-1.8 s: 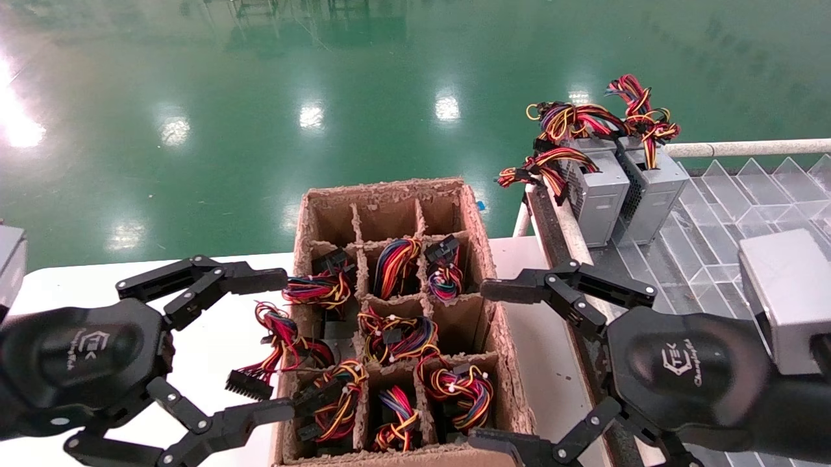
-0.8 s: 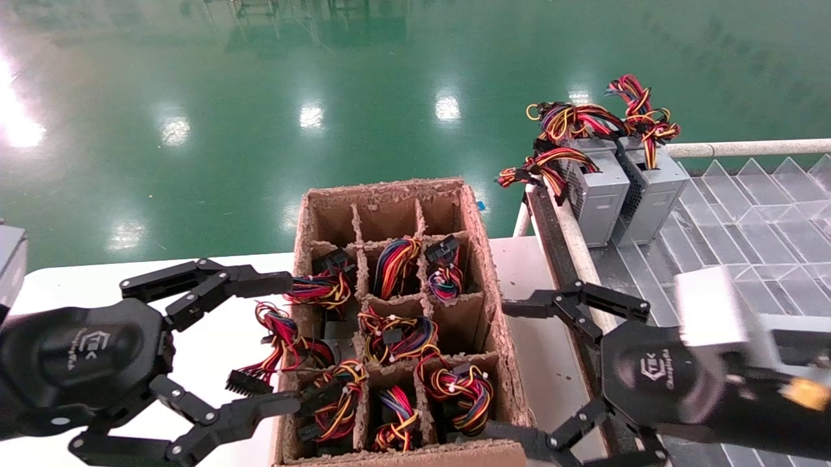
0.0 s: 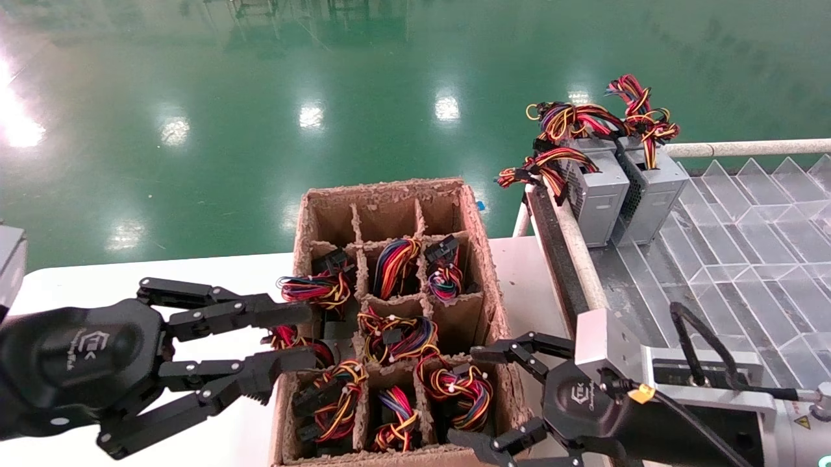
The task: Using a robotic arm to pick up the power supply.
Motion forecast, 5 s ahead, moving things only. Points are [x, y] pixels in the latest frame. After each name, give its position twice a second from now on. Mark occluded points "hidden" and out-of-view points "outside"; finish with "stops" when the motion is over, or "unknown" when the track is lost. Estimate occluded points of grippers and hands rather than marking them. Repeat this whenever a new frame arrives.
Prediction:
gray power supply with colored cables: [461, 410] [462, 407] [463, 403] [473, 369] [518, 209] [614, 157] [669, 188] [646, 214] [624, 222] [616, 225] [612, 227]
robot's right gripper: [493, 395] [491, 398] [489, 398] [503, 321] [617, 56] [731, 9] [766, 84] [689, 136] [652, 159] [644, 166] [665, 129]

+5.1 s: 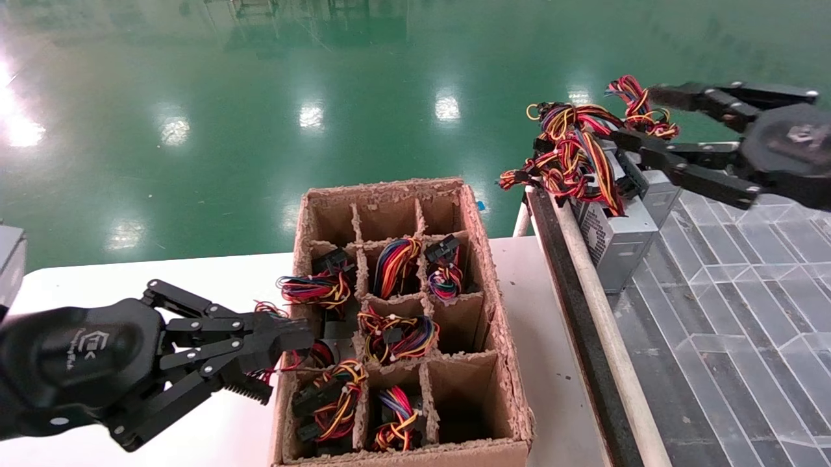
robot's left gripper: [277, 342] [277, 342] [277, 342] [276, 342] [268, 344] [256, 345] stops
robot's right gripper: [674, 135] [643, 167] [605, 216] [569, 274] [537, 348] [528, 378] [530, 371] stops

